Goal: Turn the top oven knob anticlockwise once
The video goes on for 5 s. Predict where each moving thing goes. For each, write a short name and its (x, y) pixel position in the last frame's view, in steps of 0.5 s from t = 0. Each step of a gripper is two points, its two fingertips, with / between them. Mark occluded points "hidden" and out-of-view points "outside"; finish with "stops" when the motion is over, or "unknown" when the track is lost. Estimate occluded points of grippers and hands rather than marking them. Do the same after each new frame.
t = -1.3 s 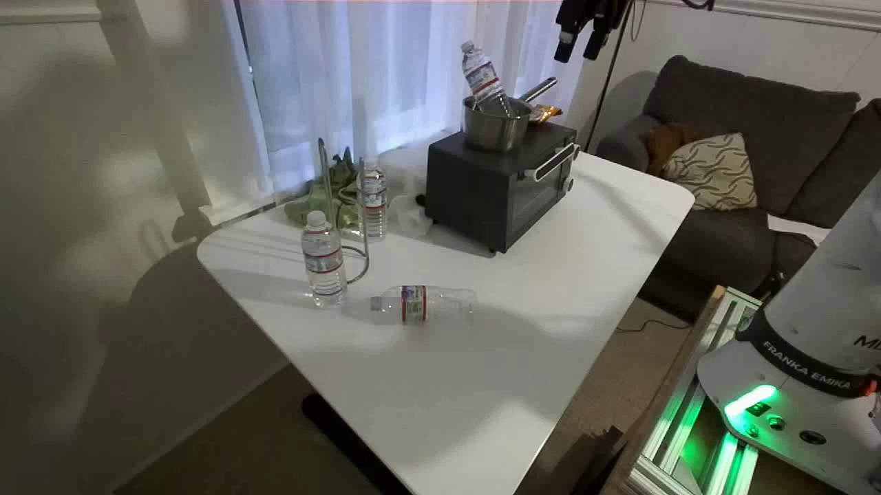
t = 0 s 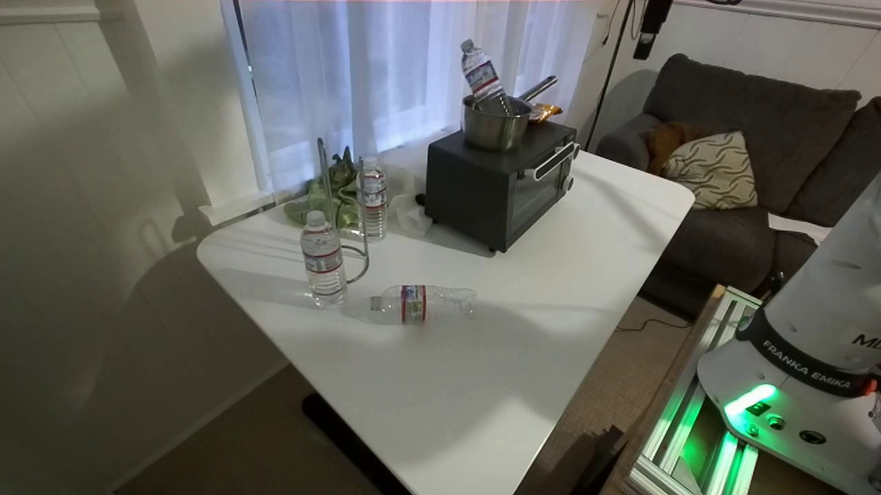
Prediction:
gripper: (642, 57)/(639, 60) (643, 85)/(646, 90) (607, 128)/(604, 134) (604, 130)/(601, 135) (605, 143)/(601, 147) (599, 145)/(596, 146) (585, 156)/(585, 156) (582, 158)/(582, 158) (580, 153)/(580, 153) stops

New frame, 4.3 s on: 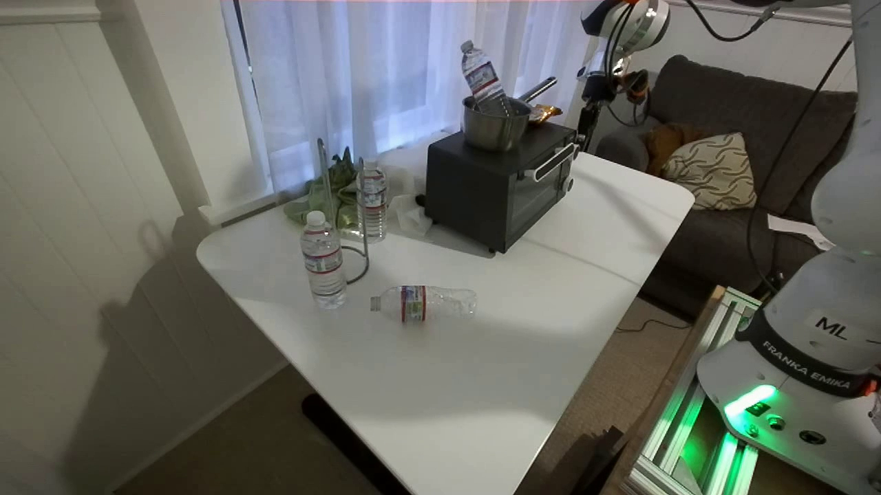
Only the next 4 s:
gripper: (579, 152)/(579, 152) (579, 152)/(579, 152) (581, 147)/(581, 147) (581, 146)/(581, 146) (580, 146)/(580, 146) (575, 155)/(575, 155) (574, 153)/(574, 153) (591, 127)/(591, 127) (625, 111)/(623, 110)

